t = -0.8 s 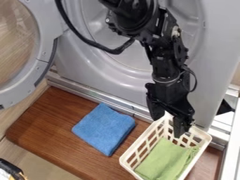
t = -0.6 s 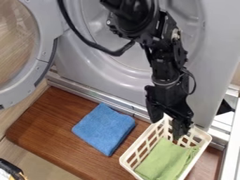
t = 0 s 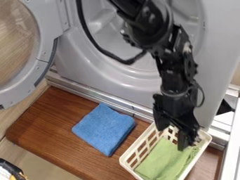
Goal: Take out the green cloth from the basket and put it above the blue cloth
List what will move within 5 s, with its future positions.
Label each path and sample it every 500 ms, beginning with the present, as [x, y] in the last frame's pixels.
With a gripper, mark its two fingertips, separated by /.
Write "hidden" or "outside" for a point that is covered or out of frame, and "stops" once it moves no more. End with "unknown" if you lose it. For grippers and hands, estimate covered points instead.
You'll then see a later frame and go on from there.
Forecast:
green cloth: [167, 162] [167, 162] [167, 161] [169, 161] [170, 161] [172, 163] [170, 163] [169, 162] [173, 160] [176, 159] [158, 143]
white plastic basket: [166, 153] [166, 153] [167, 153] [170, 153] [171, 154] [174, 155] [172, 154] stops
black robot gripper: [161, 130]/[181, 150] [161, 139]/[181, 158] [164, 144]/[183, 163] [170, 144]/[189, 163] [173, 143]/[193, 163] [176, 148]/[194, 168] [175, 152]/[188, 166] [180, 155]/[184, 160] [183, 148]/[187, 152] [186, 141]/[190, 145] [163, 123]/[167, 126]

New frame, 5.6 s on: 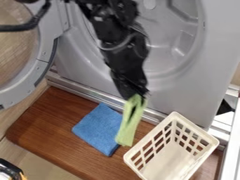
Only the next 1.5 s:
green cloth: [131, 120] [124, 125] [117, 130] [110, 135]
black robot gripper: [127, 98]/[132, 100] [120, 105]/[124, 107] [113, 112]/[117, 113] [106, 119]/[110, 120]

